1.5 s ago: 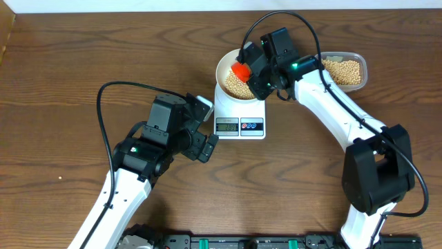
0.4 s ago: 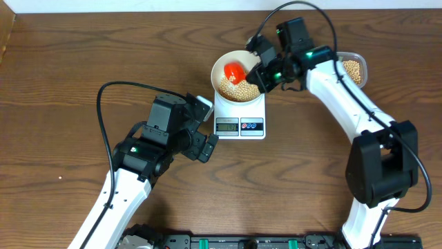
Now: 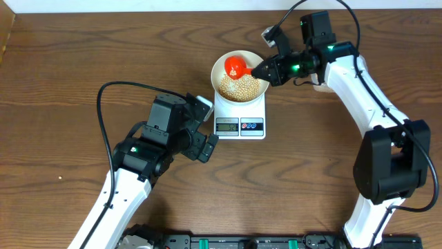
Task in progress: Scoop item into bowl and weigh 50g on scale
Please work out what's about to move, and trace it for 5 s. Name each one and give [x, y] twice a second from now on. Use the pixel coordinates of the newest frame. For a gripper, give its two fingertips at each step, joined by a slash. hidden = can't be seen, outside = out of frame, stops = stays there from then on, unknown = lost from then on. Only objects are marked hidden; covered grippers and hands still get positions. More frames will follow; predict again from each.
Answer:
red measuring scoop: [242, 68] [290, 66] [339, 63] [350, 57] [337, 47] [308, 45] [257, 55] [247, 66] [247, 71] [242, 72] [236, 77]
robot's right gripper: [254, 72]/[254, 72] [290, 56]/[290, 56] [354, 64]/[354, 64] [363, 67]/[363, 67] [358, 62]/[358, 62] [302, 35]/[302, 35] [258, 59]/[258, 59] [254, 73]/[254, 73] [255, 76]/[255, 76] [248, 79]/[248, 79] [241, 83]/[241, 83]

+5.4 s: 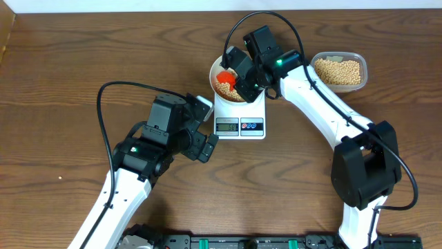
red measuring scoop: [232, 81] [237, 76] [242, 71] [246, 66] [248, 62] [248, 63] [246, 64] [246, 65] [249, 62] [252, 59] [254, 56]
robot's right gripper: [238, 86]/[238, 86] [243, 84]/[243, 84] [253, 76]/[253, 76] [258, 66]/[258, 66] [259, 66]/[259, 66] [258, 69]/[258, 69] [257, 71]/[257, 71] [255, 68]/[255, 68] [264, 62]/[264, 62] stops

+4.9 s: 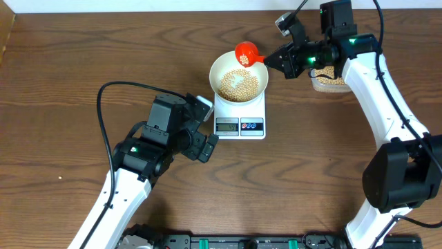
red measuring scoop: [254, 56] [255, 57] [251, 61] [250, 63] [249, 65] [249, 66] [251, 65] [251, 64] [252, 64] [252, 63] [252, 60]
robot's right gripper: [266, 61]/[266, 61] [266, 61]/[266, 61] [261, 66]/[261, 66] [258, 68]/[258, 68] [259, 69]/[259, 69] [259, 71]/[259, 71] [260, 70]/[260, 70] [259, 69]/[259, 69] [262, 68]/[262, 68] [259, 69]/[259, 69] [262, 66]/[262, 66]

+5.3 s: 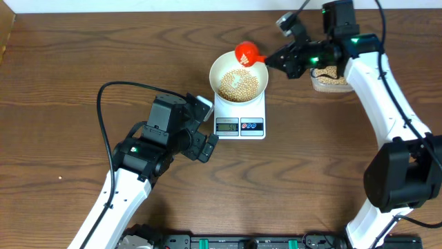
red measuring scoop: [255, 56] [278, 44] [309, 47] [346, 60] [345, 62] hidden hidden [346, 77] [343, 79] [344, 81] [345, 82]
robot's right gripper: [267, 61]/[267, 61] [287, 51]/[287, 51] [344, 45]/[344, 45] [364, 66]/[364, 66] [347, 68]/[347, 68] [348, 69]/[348, 69] [351, 68]/[351, 68] [347, 77]/[347, 77] [340, 75]/[347, 87] [329, 85]/[351, 111] [321, 94]/[353, 109]

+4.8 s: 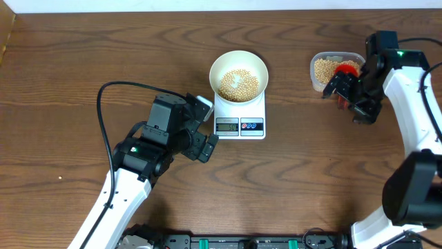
robot's right gripper: [325, 96]/[353, 116] [338, 88]/[375, 96] [352, 95]/[396, 101] [352, 116]/[400, 114] [342, 145]/[387, 141] [337, 141]/[380, 138] [333, 135]/[374, 132] [327, 139]/[366, 137] stops

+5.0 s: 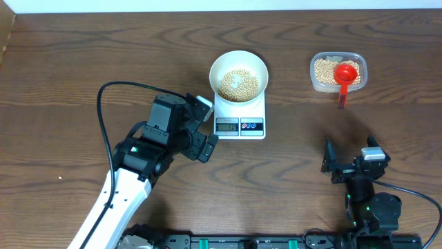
robot's left gripper: [187, 119]/[216, 138] [187, 119]/[216, 138] [184, 115]/[214, 135] [156, 120]/[192, 134] [122, 136]/[160, 137] [111, 139]/[149, 135] [114, 143]/[151, 139] stops

